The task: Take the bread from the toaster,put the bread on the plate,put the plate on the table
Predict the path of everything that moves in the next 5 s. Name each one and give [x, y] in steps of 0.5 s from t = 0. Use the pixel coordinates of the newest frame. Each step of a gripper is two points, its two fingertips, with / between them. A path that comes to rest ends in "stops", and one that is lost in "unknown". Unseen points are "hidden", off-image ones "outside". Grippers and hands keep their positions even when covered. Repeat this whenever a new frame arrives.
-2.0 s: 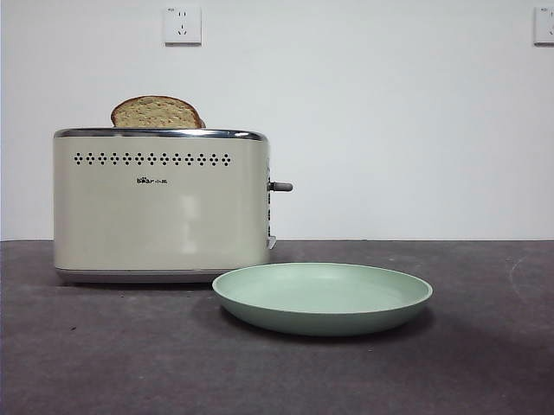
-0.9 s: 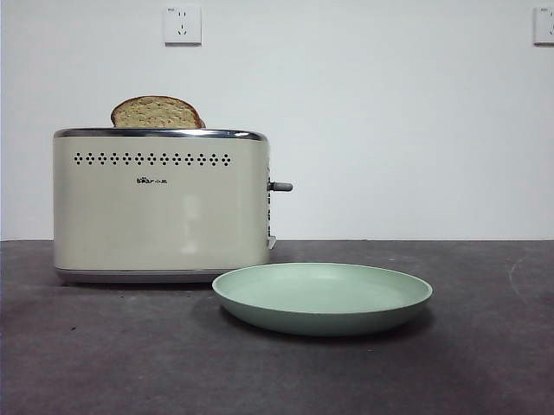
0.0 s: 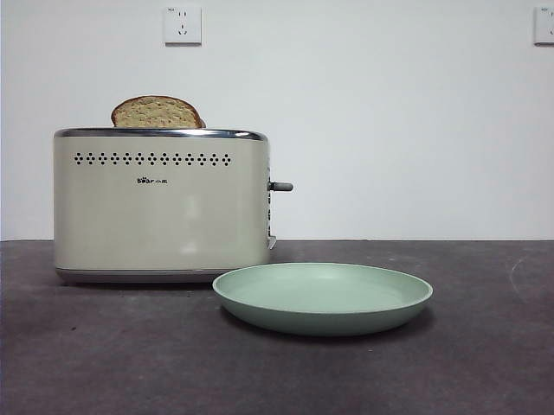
slice of bread: [158, 149] [158, 149] [158, 149] [158, 149] [158, 149] [158, 149] [158, 149] [159, 143] [153, 75] [125, 25] [80, 7]
left gripper: outside outside outside outside [101, 12]/[55, 35] [152, 84]/[110, 95] [176, 114]/[135, 120] [160, 110]/[145, 111] [148, 43]/[134, 45] outside outside

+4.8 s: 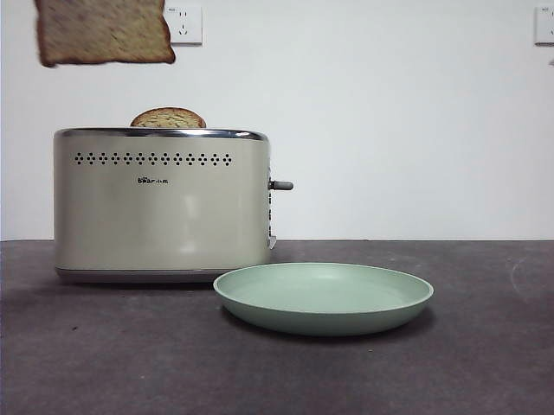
slice of bread: [102, 12] [53, 0] [27, 0] hidden hidden hidden hidden hidden [185, 54] [227, 135] [235, 162]
light green plate: [322, 297] [322, 297] [322, 297] [322, 297] [319, 297] [317, 300] [310, 234] [271, 168] [240, 150] [250, 165] [259, 178]
left gripper: outside outside outside outside outside outside outside outside outside [231, 82]/[197, 102] [256, 115]/[200, 141]
right gripper: [493, 0]/[550, 62] [450, 54]/[518, 123] [409, 164]/[480, 216] [390, 255]/[459, 296] [402, 276]/[432, 296] [404, 292]/[416, 298] [398, 230]/[408, 234] [375, 166]/[384, 169] [357, 145]/[367, 148] [365, 152]/[375, 156] [374, 161]/[385, 164]

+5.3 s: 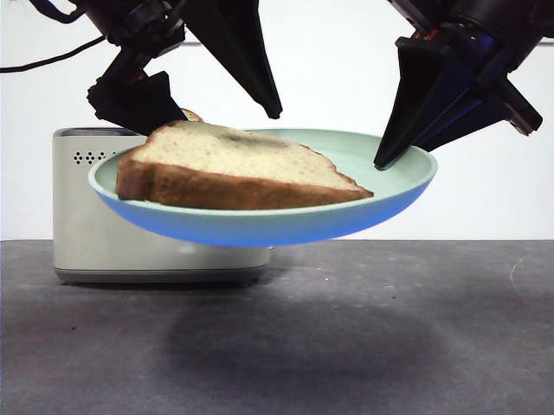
slice of bread: [237, 169] [239, 166] [244, 163] [251, 168] [331, 177] [368, 224] [375, 269] [370, 276] stops
light green plate: [262, 184] [261, 178] [261, 175] [266, 179] [348, 184] [389, 226] [396, 273] [392, 284] stops
left gripper: [275, 114]/[203, 147] [264, 91]/[201, 130] [248, 68]/[185, 107] [215, 1]/[154, 30] outside outside outside outside outside outside outside
right gripper: [379, 165]/[390, 168] [379, 165]/[390, 168] [380, 165]/[390, 168] [384, 169]/[395, 171] [447, 173]/[456, 177] [474, 216]/[482, 219] [472, 265]/[488, 272] [457, 249]/[500, 268] [455, 170]/[532, 203] outside outside

